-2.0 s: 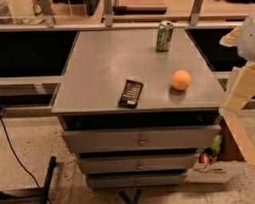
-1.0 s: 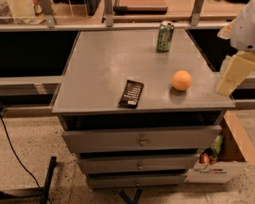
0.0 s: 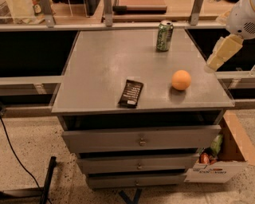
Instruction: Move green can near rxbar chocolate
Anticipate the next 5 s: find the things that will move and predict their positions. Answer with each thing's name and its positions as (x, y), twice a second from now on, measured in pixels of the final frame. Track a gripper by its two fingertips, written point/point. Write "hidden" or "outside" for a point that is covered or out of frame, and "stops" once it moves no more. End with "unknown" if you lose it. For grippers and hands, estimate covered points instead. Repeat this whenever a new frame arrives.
white robot gripper with cream fingers: (207, 71)/(216, 20) (202, 70)/(214, 22) (195, 67)/(212, 25) (191, 66)/(209, 26) (178, 65)/(200, 27) (171, 58)/(194, 24) (169, 57)/(192, 25) (166, 51)/(188, 27) (163, 48)/(183, 27) (159, 45)/(178, 27) (156, 43)/(173, 27)

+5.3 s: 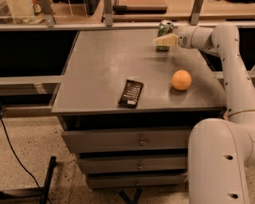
green soda can: (165, 36) (165, 36) (165, 35) (166, 35) (166, 34) (167, 33) (167, 31) (170, 31) (171, 31) (169, 33) (167, 34)
white robot gripper with cream fingers: (154, 42)/(169, 27) (152, 40)/(167, 27) (154, 39)/(164, 29) (156, 39)/(162, 32) (157, 38)/(163, 31) (158, 37)/(163, 30) (159, 34)/(164, 27) (161, 35)/(166, 27) (163, 36)/(167, 27) (160, 37)/(165, 29) (158, 40)/(163, 30)

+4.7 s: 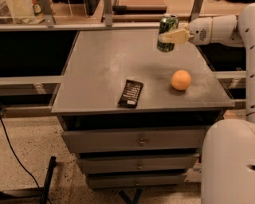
green soda can: (168, 33) (166, 36) (163, 44) (156, 54) (152, 59) (146, 61) (139, 62) (137, 64) (137, 64) (138, 64) (139, 64)
white robot gripper with cream fingers: (159, 38)/(164, 29) (157, 43)/(162, 33) (155, 53)/(159, 40) (148, 63)/(152, 49) (144, 68)/(149, 54) (139, 70)/(143, 56) (132, 71)/(137, 57) (130, 73)/(134, 58) (130, 75)/(134, 58) (132, 77)/(135, 56) (133, 79)/(136, 54)

